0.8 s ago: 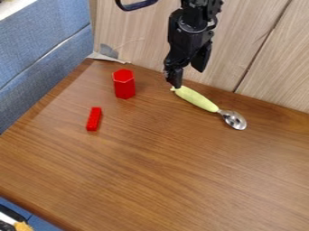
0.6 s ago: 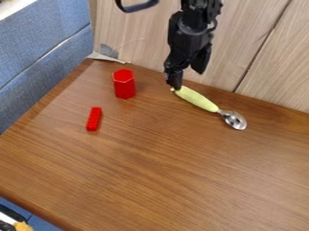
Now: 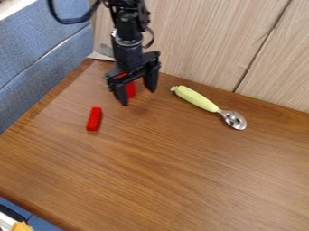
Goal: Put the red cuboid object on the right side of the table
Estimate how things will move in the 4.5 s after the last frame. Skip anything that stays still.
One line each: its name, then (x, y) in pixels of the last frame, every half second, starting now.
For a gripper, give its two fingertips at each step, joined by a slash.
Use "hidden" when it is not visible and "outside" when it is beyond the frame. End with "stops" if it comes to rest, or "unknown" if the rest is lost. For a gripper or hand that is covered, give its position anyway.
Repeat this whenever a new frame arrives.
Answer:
red cuboid brick: (94, 119) (94, 119) (94, 119) (95, 119) (98, 118) (109, 109) (142, 107) (202, 134) (222, 148) (226, 151)
black robot gripper: (125, 105)/(153, 92) (84, 110)/(118, 103) (77, 119)/(109, 114) (82, 120)/(105, 118) (92, 119)/(105, 117) (102, 109)/(116, 108) (135, 107)/(150, 106) (196, 133)/(211, 135) (214, 147)/(231, 150) (209, 146)/(241, 154)

